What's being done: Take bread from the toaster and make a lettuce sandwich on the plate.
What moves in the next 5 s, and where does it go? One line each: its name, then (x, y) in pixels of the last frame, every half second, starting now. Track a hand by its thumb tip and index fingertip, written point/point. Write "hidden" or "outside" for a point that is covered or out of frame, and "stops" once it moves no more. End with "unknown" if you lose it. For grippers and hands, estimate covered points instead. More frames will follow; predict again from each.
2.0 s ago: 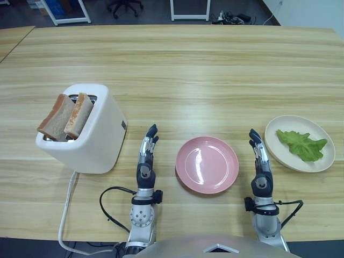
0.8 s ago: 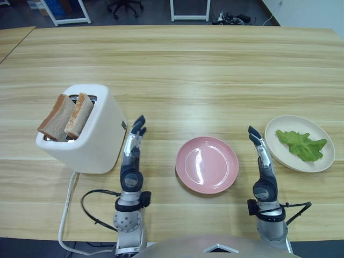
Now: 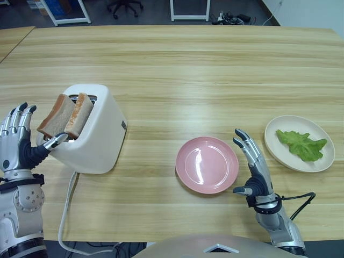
bread slice: (62, 120) (62, 120) (75, 106) (88, 91) (140, 114) (206, 163) (203, 171) (200, 180) (199, 183) stops
green lettuce leaf: (303, 145) (303, 145) (303, 145) (303, 145) (303, 145) (303, 145) (303, 145) (303, 145) (300, 143) (296, 140) (276, 148)
pink plate: (207, 164) (207, 164) (207, 164) (207, 164) (207, 164) (206, 167) (204, 174) (201, 181) (200, 184) stops
left robot hand: (67, 134)/(35, 106) (59, 133)/(30, 110) (64, 115)/(40, 97) (69, 97)/(50, 84) (122, 112)/(111, 102) (197, 156)/(194, 140) (193, 168)/(195, 142) (190, 180)/(196, 143) (188, 184)/(194, 142) (185, 182)/(189, 140) (184, 180)/(188, 138)
right robot hand: (233, 191)/(233, 139) (233, 192)/(233, 142) (237, 187)/(241, 139) (241, 182)/(248, 136) (259, 175)/(273, 130) (285, 167)/(308, 126) (293, 164)/(316, 133) (302, 161)/(324, 141) (308, 154)/(325, 140) (313, 145)/(321, 133) (296, 147)/(299, 136)

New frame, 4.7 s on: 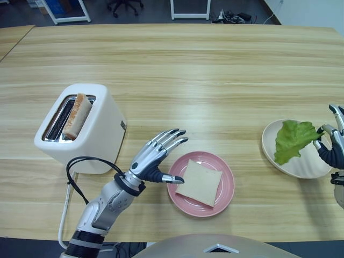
bread slice: (81, 119) (81, 119) (81, 119) (81, 119) (81, 119) (81, 119) (81, 118) (81, 116) (117, 136) (176, 170) (198, 179)
green lettuce leaf: (294, 139) (264, 154) (235, 169) (205, 183) (202, 180) (200, 182) stops
left robot hand: (184, 181)/(188, 139) (184, 179)/(188, 138) (185, 178)/(188, 137) (185, 176)/(189, 137) (179, 171)/(178, 126) (122, 153)/(102, 115) (85, 138)/(60, 112) (81, 128)/(67, 112) (113, 137)/(106, 126) (169, 160)/(167, 149) (192, 164)/(191, 154)
right robot hand: (314, 141)/(319, 131) (283, 151)/(285, 140) (252, 161)/(252, 150) (220, 171)/(218, 159) (215, 172)/(211, 147) (213, 178)/(211, 141) (214, 179)/(213, 142) (213, 182)/(213, 145) (218, 184)/(219, 143) (227, 185)/(231, 136) (226, 193)/(227, 141)

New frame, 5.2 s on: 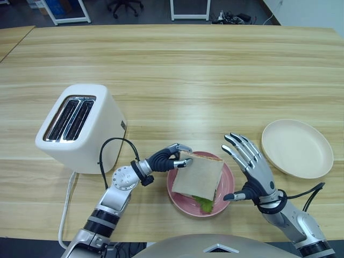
bread slice: (199, 183) (204, 182) (207, 175) (205, 172) (203, 167) (202, 162) (200, 156) (195, 152) (192, 150) (192, 150) (196, 142)
bread slice: (198, 175) (205, 181) (210, 177) (213, 171) (212, 165) (210, 160) (207, 156) (201, 153) (198, 151) (198, 151) (201, 143)
green lettuce leaf: (200, 182) (207, 182) (210, 173) (210, 166) (209, 162) (206, 156) (205, 150) (201, 145) (199, 144) (199, 144) (204, 137)
pink plate: (200, 184) (204, 184) (205, 175) (205, 172) (203, 168) (202, 163) (201, 158) (196, 154) (193, 152) (193, 152) (197, 144)
left robot hand: (192, 160)/(191, 151) (197, 166)/(195, 156) (200, 167)/(199, 157) (200, 168)/(200, 157) (199, 164)/(199, 153) (196, 159)/(195, 147) (192, 156)/(193, 136) (187, 161)/(193, 126) (172, 192)/(179, 171) (174, 209)/(178, 203) (185, 180)/(187, 174)
right robot hand: (224, 198)/(222, 146) (221, 218)/(209, 160) (221, 227)/(204, 180) (222, 225)/(204, 179) (220, 224)/(201, 178) (220, 218)/(201, 175) (218, 209)/(200, 171) (210, 201)/(194, 165) (219, 189)/(211, 168) (226, 199)/(223, 191) (209, 182)/(207, 175)

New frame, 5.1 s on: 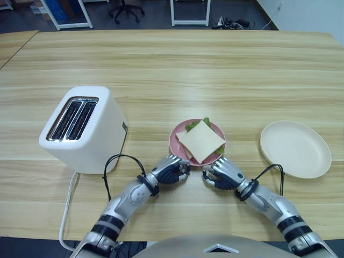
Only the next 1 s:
bread slice: (197, 140) (197, 126) (197, 124)
bread slice: (202, 142) (200, 127) (201, 125)
green lettuce leaf: (205, 136) (203, 122) (204, 120)
pink plate: (197, 142) (196, 127) (196, 126)
left robot hand: (188, 174)/(189, 168) (189, 158)/(190, 152) (150, 164)/(156, 118)
right robot hand: (205, 179)/(204, 171) (204, 154)/(203, 147) (245, 170)/(253, 119)

